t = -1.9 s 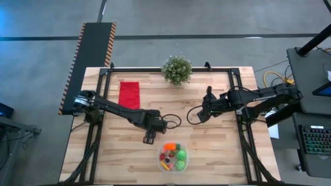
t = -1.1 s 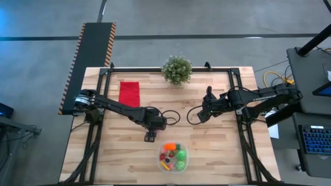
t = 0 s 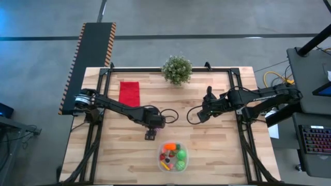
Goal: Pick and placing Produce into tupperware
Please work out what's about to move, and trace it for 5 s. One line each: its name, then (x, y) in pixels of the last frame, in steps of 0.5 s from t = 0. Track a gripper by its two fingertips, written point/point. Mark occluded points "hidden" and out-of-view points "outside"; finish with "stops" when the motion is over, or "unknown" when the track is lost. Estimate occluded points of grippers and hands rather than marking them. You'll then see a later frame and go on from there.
purple striped toy onion: (157, 128) (158, 127) (163, 140) (171, 156) hidden hidden hidden (173, 160) stops
robot's left gripper: (157, 122)/(156, 131) (158, 122)/(157, 130) (166, 132)/(165, 141) (172, 150)/(171, 159) (174, 160)/(174, 170) (175, 156)/(175, 166) (173, 154)/(174, 165) (167, 140)/(167, 152) (147, 118)/(147, 127) (153, 116)/(152, 124) (154, 115)/(153, 123)
robot's right gripper: (201, 116)/(208, 112) (201, 116)/(208, 112) (201, 116)/(208, 112) (204, 117)/(210, 113) (207, 122)/(213, 117) (207, 123)/(214, 118) (208, 123)/(214, 118) stops

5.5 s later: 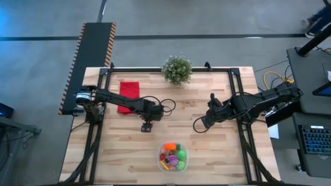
small pink toy peach: (153, 120) (153, 120) hidden (161, 127) (164, 141) hidden hidden hidden (162, 163) stops
robot's left gripper: (152, 116)/(151, 124) (154, 118)/(153, 123) (153, 118)/(153, 120) (160, 120)/(160, 123) (165, 141)/(165, 144) (167, 158)/(167, 161) (165, 158)/(165, 162) (165, 153)/(165, 162) (160, 142)/(159, 153) (146, 128)/(141, 139) (139, 126)/(133, 135)
robot's right gripper: (206, 121)/(214, 117) (207, 121)/(214, 117) (207, 121)/(214, 117) (207, 121)/(214, 117) (207, 123)/(214, 119) (207, 124)/(214, 119) (207, 124)/(214, 120) (208, 124)/(214, 119) (204, 124)/(208, 117) (209, 125)/(208, 115) (207, 130)/(203, 120)

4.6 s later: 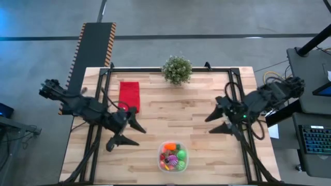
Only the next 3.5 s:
robot's left gripper: (146, 132)/(140, 144) (135, 119)/(130, 129) (123, 102)/(120, 111) (128, 107)/(128, 113) (129, 108)/(130, 114) stops
robot's right gripper: (210, 130)/(206, 120) (210, 123)/(205, 114) (214, 113)/(210, 104) (215, 113)/(212, 104) (212, 112)/(211, 104) (212, 114)/(211, 106) stops

